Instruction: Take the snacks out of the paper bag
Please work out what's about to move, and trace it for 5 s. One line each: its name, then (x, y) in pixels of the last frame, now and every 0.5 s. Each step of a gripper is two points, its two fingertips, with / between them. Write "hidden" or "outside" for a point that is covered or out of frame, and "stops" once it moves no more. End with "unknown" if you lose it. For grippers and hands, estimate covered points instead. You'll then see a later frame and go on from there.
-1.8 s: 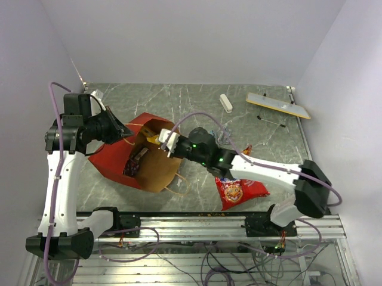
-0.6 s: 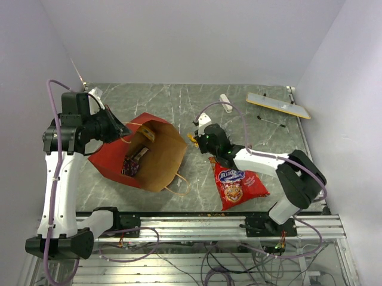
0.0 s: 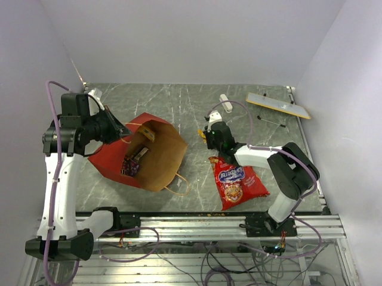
red paper bag: (138, 153) (138, 153) (138, 153) (138, 154) (137, 153) (135, 147) (133, 147) (134, 150) (134, 156) (135, 160) (135, 159)
small yellow snack packet: (203, 136) (209, 146) stops
purple candy packet: (132, 167) (132, 167) (132, 167) (132, 169) (132, 167) (130, 163) (129, 162) (128, 167) (125, 169) (125, 171) hidden
robot's left gripper: (130, 133)/(131, 132) (132, 136)/(132, 136) (132, 136)/(132, 135) (133, 135)/(133, 135) (130, 128)/(130, 128) (129, 131)/(129, 131) (129, 135)/(129, 135) (129, 143)/(129, 143) (129, 155)/(129, 155) (131, 153)/(132, 153) (130, 150)/(130, 150)
robot's right gripper: (208, 137)/(208, 137) (207, 138)/(213, 135) (175, 157)/(179, 148) (146, 149)/(151, 136) (140, 140)/(147, 127) (138, 134)/(145, 123) (137, 130)/(140, 126) (148, 136)/(148, 136) (152, 159)/(152, 156) (137, 171)/(134, 160) (133, 163)/(130, 153)

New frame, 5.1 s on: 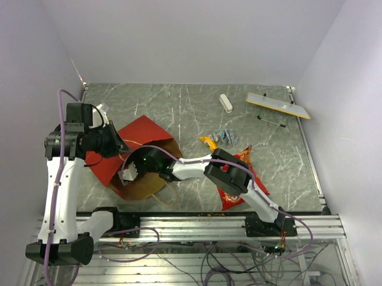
brown and white snack bar: hidden hidden hidden (149, 172) (166, 159) (201, 126) (213, 133) (216, 140) (219, 143) stops
robot's left gripper: (130, 151)/(130, 151) (130, 152)/(130, 152) (130, 149)/(130, 149) (130, 142)/(130, 141) (131, 141)/(131, 141) (131, 143)/(132, 142) stops
robot's right gripper: (132, 161)/(128, 152) (129, 155)/(129, 153) (137, 155)/(137, 155) (150, 161)/(150, 161) (169, 162)/(169, 162) (210, 113)/(210, 113) (212, 131)/(212, 131) (216, 135)/(216, 135) (210, 134)/(220, 132) (186, 139)/(195, 137) (157, 178)/(160, 165)

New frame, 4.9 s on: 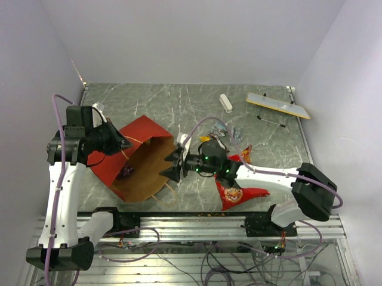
red paper bag: (135, 159) (135, 159) (134, 160) (131, 156) (129, 153) (131, 155) (131, 155) (131, 155) (130, 155) (129, 152) (129, 152)
purple candy packet: (124, 170) (124, 170) (124, 170) (122, 166) (122, 162) (131, 162) (143, 162) (160, 160) (192, 135) (211, 124) hidden
yellow candy packet: (144, 139) (144, 139) hidden hidden hidden hidden hidden hidden hidden (134, 133) (135, 133)
robot's left gripper: (131, 145)/(132, 145) (131, 147)/(131, 147) (132, 147)/(133, 147) (133, 146)/(134, 146) (133, 149)/(133, 149) (133, 151)/(134, 151) (134, 146)/(135, 146) (135, 143)/(135, 143) (133, 140)/(134, 140) (131, 130)/(131, 130) (131, 133)/(132, 133)
robot's right gripper: (160, 171)/(164, 160) (137, 182)/(139, 168) (126, 180)/(131, 164) (122, 174)/(129, 159) (131, 158)/(131, 157) (147, 160)/(147, 160) (156, 160)/(156, 160) (173, 161)/(173, 161) (204, 141)/(204, 141) (219, 132)/(219, 132) (224, 138)/(224, 138)

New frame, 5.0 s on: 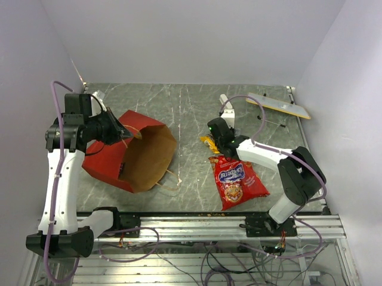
yellow candy packet: (135, 133) (135, 133) (134, 133) (134, 132) (134, 132) hidden hidden hidden (147, 159) (162, 156) hidden
robot's right gripper: (223, 138)/(224, 138) (201, 133)/(211, 129) (142, 164)/(145, 150) (128, 153)/(132, 138) (125, 142)/(130, 128) (130, 131)/(133, 122) (133, 133)/(134, 131) (133, 146)/(133, 144) (144, 154)/(145, 152) (174, 153)/(175, 151) (206, 117)/(208, 115)

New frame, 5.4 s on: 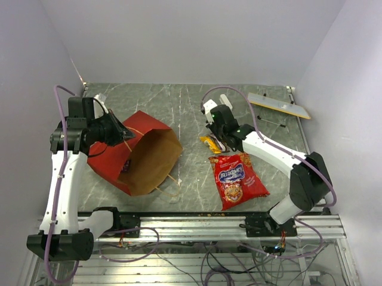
red paper bag: (135, 153) (135, 153) (135, 153) (134, 153) (133, 152) (133, 150) (133, 149) (132, 151) (131, 153) (137, 140) (144, 135)
dark brown candy packet: (124, 166) (124, 166) (124, 166) (124, 166) (124, 166) hidden hidden hidden (153, 148) (195, 122) (209, 118)
robot's left gripper: (134, 136)/(134, 135) (135, 135)/(135, 135) (136, 135)/(136, 134) (136, 135)/(136, 134) (137, 132)/(137, 132) (140, 131)/(140, 131) (139, 137)/(139, 136) (137, 140)/(137, 140) (139, 137)/(139, 137) (142, 110)/(142, 110) (133, 114)/(133, 114)
robot's right gripper: (219, 130)/(221, 129) (220, 137)/(225, 133) (205, 128)/(214, 121) (151, 171)/(153, 159) (127, 170)/(131, 153) (116, 174)/(120, 157) (126, 164)/(128, 158) (143, 156)/(144, 155) (160, 149)/(160, 148) (205, 127)/(206, 126) (222, 121)/(223, 121)

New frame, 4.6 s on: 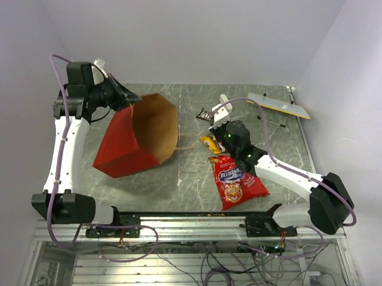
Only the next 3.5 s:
red paper bag: (138, 136) (145, 135) (148, 134) (144, 136) (138, 137) stops
dark brown candy packet: (205, 115) (210, 118) (214, 122) (217, 127) (223, 133) stops
robot's left gripper: (142, 98)/(142, 98) (132, 128)/(132, 128) (123, 137)/(124, 137) (116, 146)/(118, 144) (94, 150)/(114, 134) (80, 138)/(102, 121) (80, 102)/(108, 98) (100, 110)/(127, 116)
robot's right gripper: (214, 122)/(215, 122) (221, 122)/(222, 122) (224, 129)/(225, 129) (224, 136)/(229, 134) (215, 131)/(235, 125) (223, 115)/(245, 113) (251, 96)/(275, 97) (268, 100)/(293, 104)

